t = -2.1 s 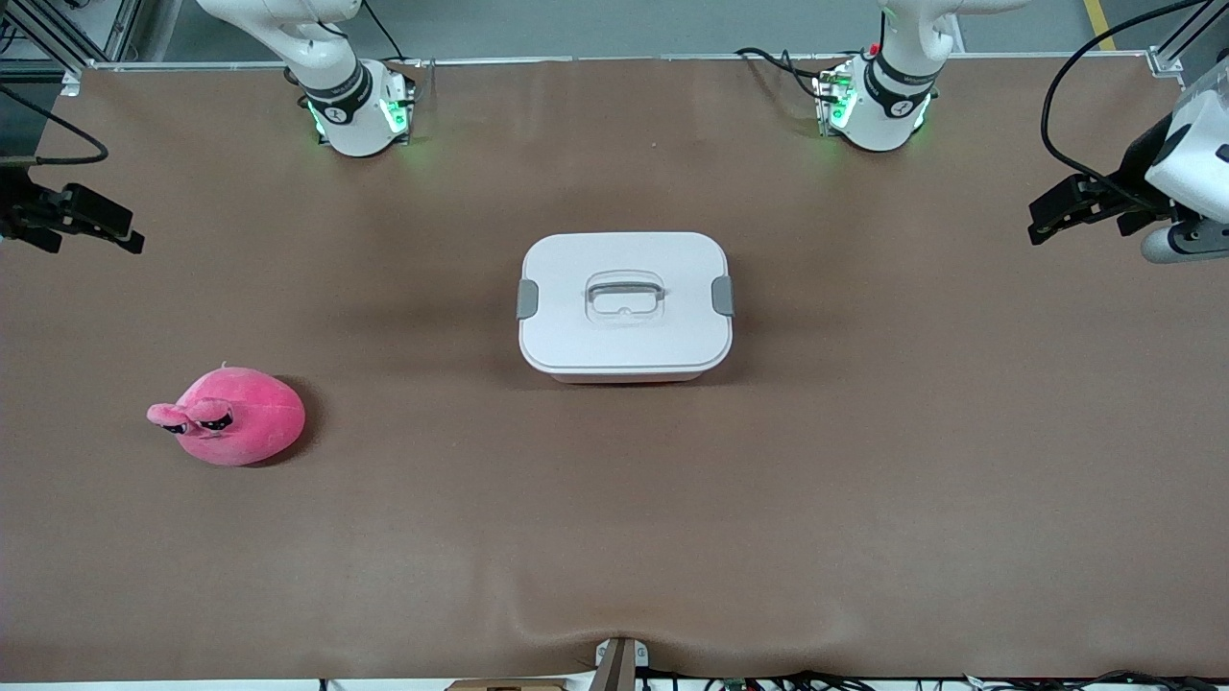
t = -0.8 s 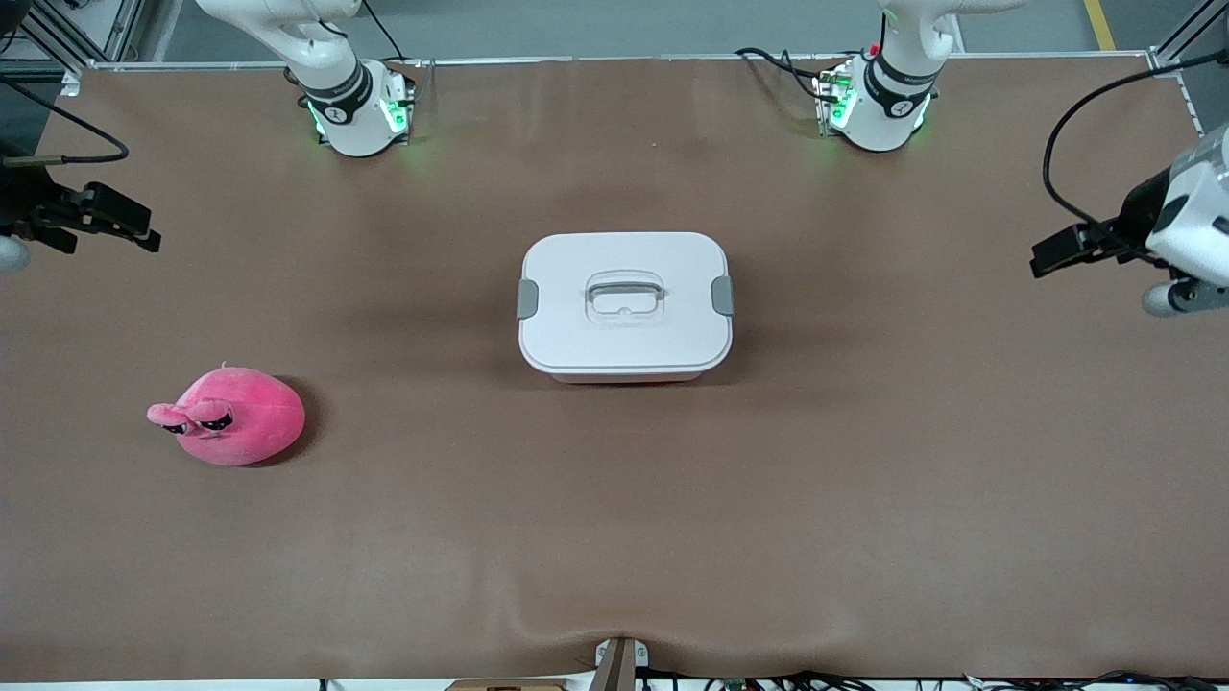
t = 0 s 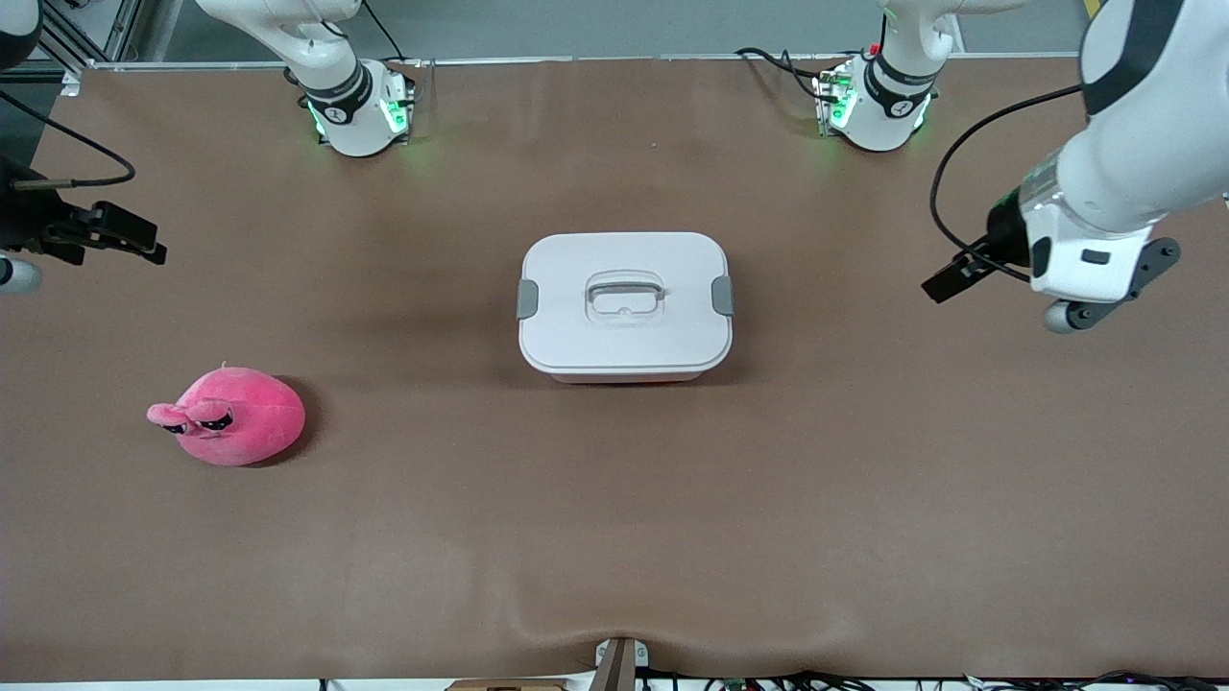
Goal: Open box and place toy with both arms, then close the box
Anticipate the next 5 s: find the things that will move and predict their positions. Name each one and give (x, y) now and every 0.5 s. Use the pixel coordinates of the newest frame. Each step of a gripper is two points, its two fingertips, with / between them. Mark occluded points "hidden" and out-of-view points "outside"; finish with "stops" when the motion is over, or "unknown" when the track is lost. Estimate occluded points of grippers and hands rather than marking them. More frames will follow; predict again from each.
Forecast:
pink plush toy: (232, 417) (232, 417) (232, 417) (232, 417) (232, 417) (232, 417) (232, 417) (236, 412) (242, 411) (248, 421) (265, 436)
white box lid with grey handle: (624, 303) (624, 303) (624, 303) (624, 303) (624, 303) (624, 303) (624, 303) (624, 303) (628, 297) (639, 290) (683, 320)
robot's left gripper: (930, 291)/(986, 249) (873, 299)/(919, 249) (784, 300)/(817, 243) (715, 306)/(732, 246) (662, 299)/(672, 242) (633, 299)/(636, 245) (628, 315)/(629, 264) (623, 308)/(624, 276) (625, 291)/(626, 287) (635, 277)/(635, 273) (681, 311)/(681, 308)
robot's right gripper: (86, 257)/(161, 257) (109, 287)/(180, 287) (120, 308)/(189, 308) (155, 353)/(218, 355) (173, 374)/(234, 372) (177, 412)/(237, 395) (193, 419)/(249, 397) (205, 407)/(246, 389) (222, 391)/(231, 386) (210, 409)/(217, 403) (219, 420)/(226, 413)

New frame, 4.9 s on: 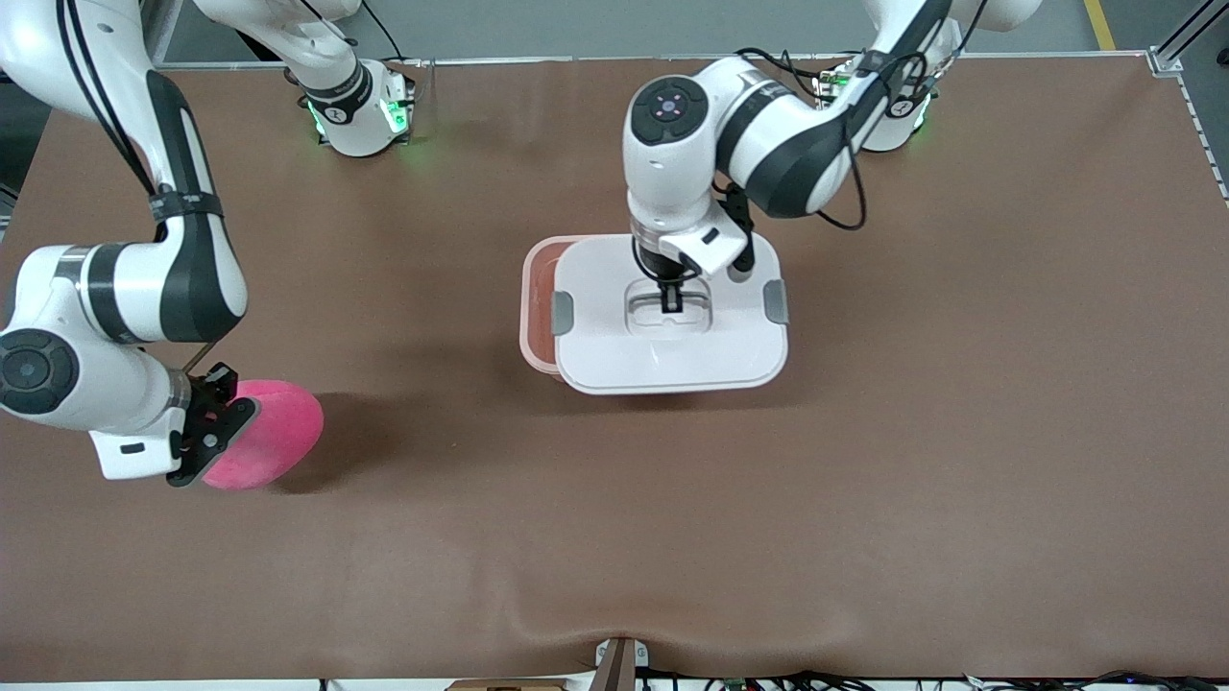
pink plush toy: (257, 434) (300, 444) (382, 393) (464, 342) (506, 313) (531, 295) (551, 289) (611, 304) (641, 310) stops
white box lid with grey handle: (670, 313) (743, 351) (797, 354) (851, 356) (882, 360) (901, 365) (906, 367) (906, 365) (901, 365) (856, 354) (791, 337)
robot's left gripper: (669, 303)/(669, 299) (746, 343)/(746, 339) (802, 345)/(802, 341) (862, 351)/(862, 347) (909, 351)/(909, 347) (922, 361)/(922, 357) (920, 361)/(920, 356) (920, 360)/(921, 356) (919, 360)/(920, 356) (870, 349)/(871, 345) (808, 329)/(808, 324)
robot's right gripper: (216, 419)/(223, 411) (266, 422)/(271, 413) (372, 395)/(372, 385) (465, 322)/(462, 314) (533, 251)/(527, 244) (546, 256)/(541, 249) (563, 250)/(549, 231) (588, 248)/(560, 201) (547, 257)/(547, 207) (446, 298)/(479, 246) (296, 345)/(354, 299)

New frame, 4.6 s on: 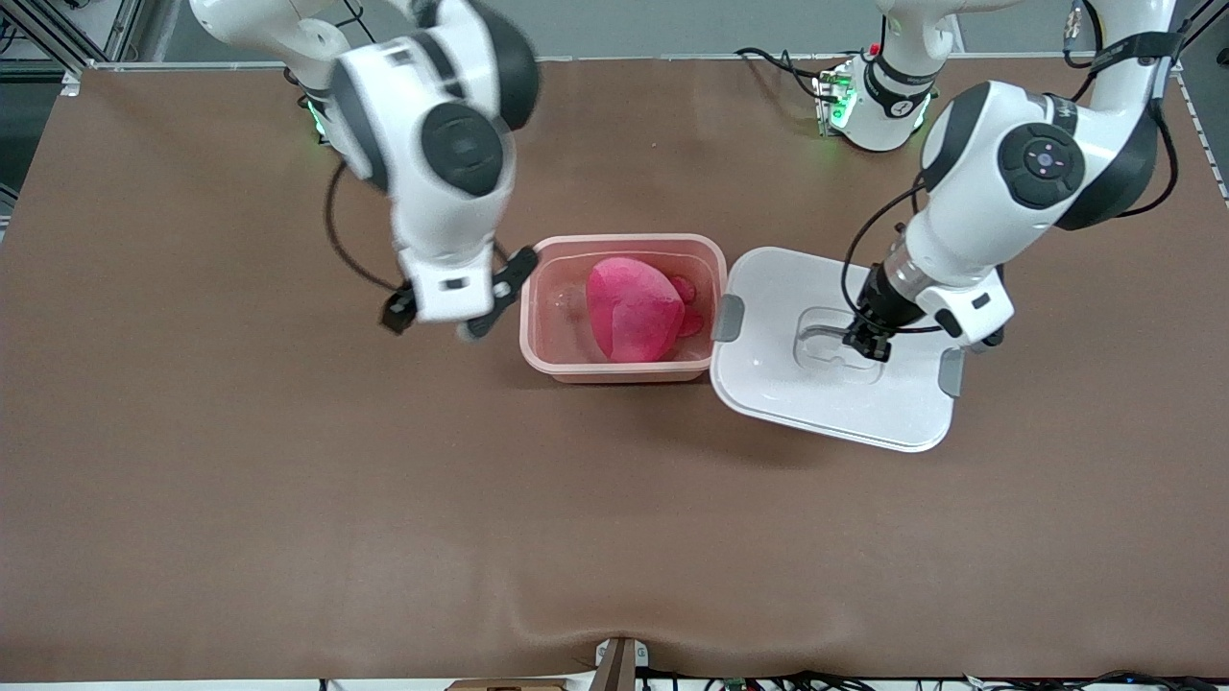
white box lid with grey handle: (839, 349) (774, 332) (709, 317) (657, 317) (638, 312) (627, 307) stops
robot's left gripper: (850, 343)/(851, 339) (786, 320)/(786, 316) (712, 307)/(712, 303) (656, 310)/(655, 306) (633, 300)/(633, 297) (627, 296)/(627, 292) (625, 295)/(625, 291) (623, 289)/(623, 286) (625, 292)/(625, 289) (626, 296)/(626, 289) (632, 321)/(632, 284)
robot's right gripper: (406, 317)/(448, 266) (248, 346)/(312, 303) (125, 339)/(199, 306) (82, 290)/(162, 268) (81, 250)/(156, 241) (100, 247)/(171, 245) (90, 245)/(164, 244) (87, 242)/(162, 242) (77, 241)/(153, 241) stops

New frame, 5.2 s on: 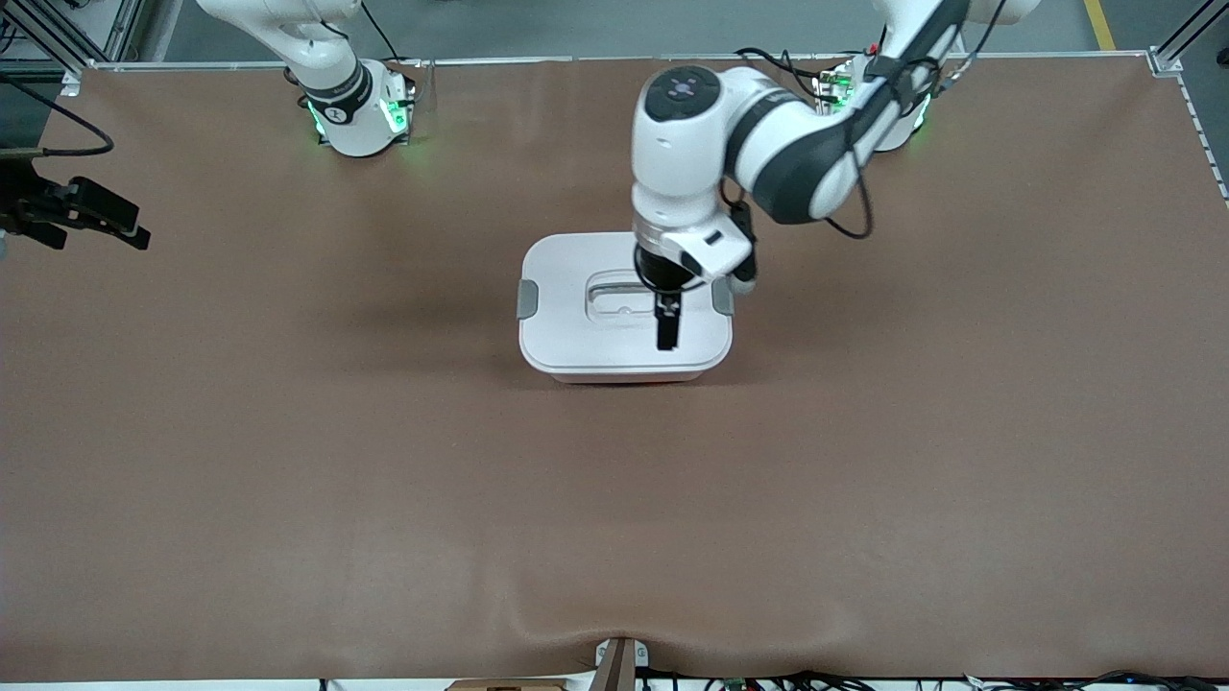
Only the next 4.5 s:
robot's left gripper: (665, 348)/(664, 298) (739, 385)/(748, 330) (822, 400)/(847, 344) (923, 379)/(970, 335) (969, 334)/(1027, 297) (1019, 275)/(1091, 252) (1058, 221)/(1137, 205) (1061, 208)/(1145, 202) (1055, 203)/(1139, 197) (1051, 208)/(1134, 203)

